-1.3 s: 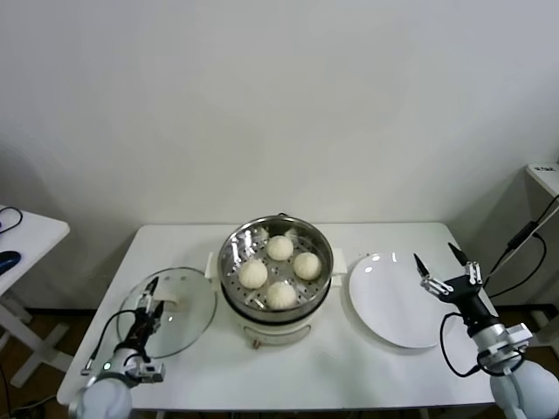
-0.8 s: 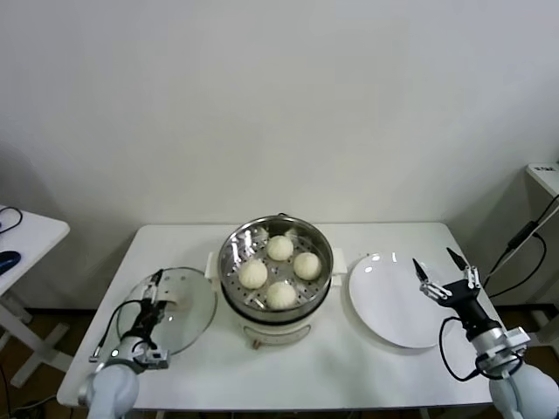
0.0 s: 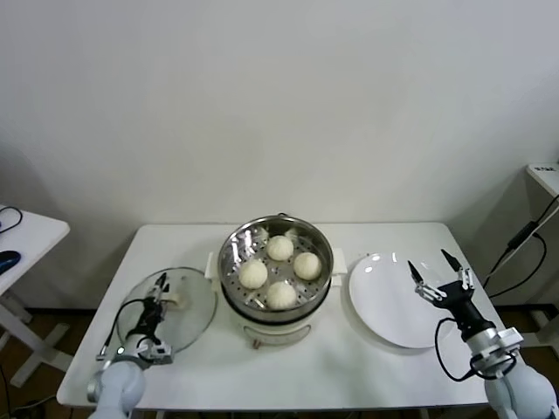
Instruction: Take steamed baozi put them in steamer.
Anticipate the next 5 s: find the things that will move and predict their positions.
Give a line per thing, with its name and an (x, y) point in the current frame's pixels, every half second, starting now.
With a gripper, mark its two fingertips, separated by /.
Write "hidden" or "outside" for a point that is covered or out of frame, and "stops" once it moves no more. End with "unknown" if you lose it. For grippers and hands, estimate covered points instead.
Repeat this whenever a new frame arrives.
glass lid with white handle: (167, 312) (161, 311) (142, 299) (135, 283) (167, 272) (215, 271) (253, 266) (265, 265) (270, 265) (275, 265) (276, 264)
robot's left gripper: (163, 271)/(168, 284) (163, 278)/(163, 281) (143, 268)/(144, 271) (120, 243)/(121, 246) (153, 231)/(154, 233) (209, 230)/(210, 232) (249, 225)/(250, 228) (269, 217)/(270, 220) (275, 221)/(275, 224) stops
robot's right gripper: (440, 251)/(406, 263) (439, 249)/(406, 261) (435, 247)/(402, 260) (430, 245)/(398, 257) (431, 248)/(398, 258) (430, 252)/(398, 261) (429, 254)/(398, 264) (425, 256)/(394, 266) stops

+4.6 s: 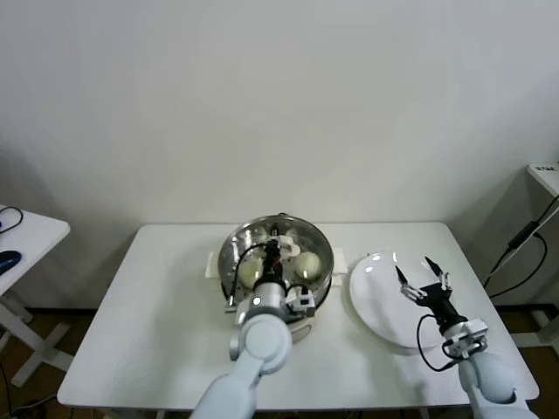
robot's left gripper: (276, 222)/(276, 225) (276, 224)/(276, 226) (275, 223)/(275, 226) (274, 221)/(275, 226) (272, 213)/(274, 234) (269, 214)/(273, 241) (264, 218)/(271, 245) (248, 226)/(258, 254) (200, 231)/(227, 256) (128, 261)/(171, 268) (105, 285)/(147, 283)
robot's right gripper: (424, 259)/(394, 268) (424, 258)/(393, 268) (422, 258)/(392, 268) (421, 258)/(391, 268) (420, 258)/(390, 268) (419, 259)/(389, 269) (419, 260)/(389, 270) (421, 258)/(391, 268) (422, 256)/(392, 265) (425, 261)/(395, 269) (430, 270)/(399, 277)

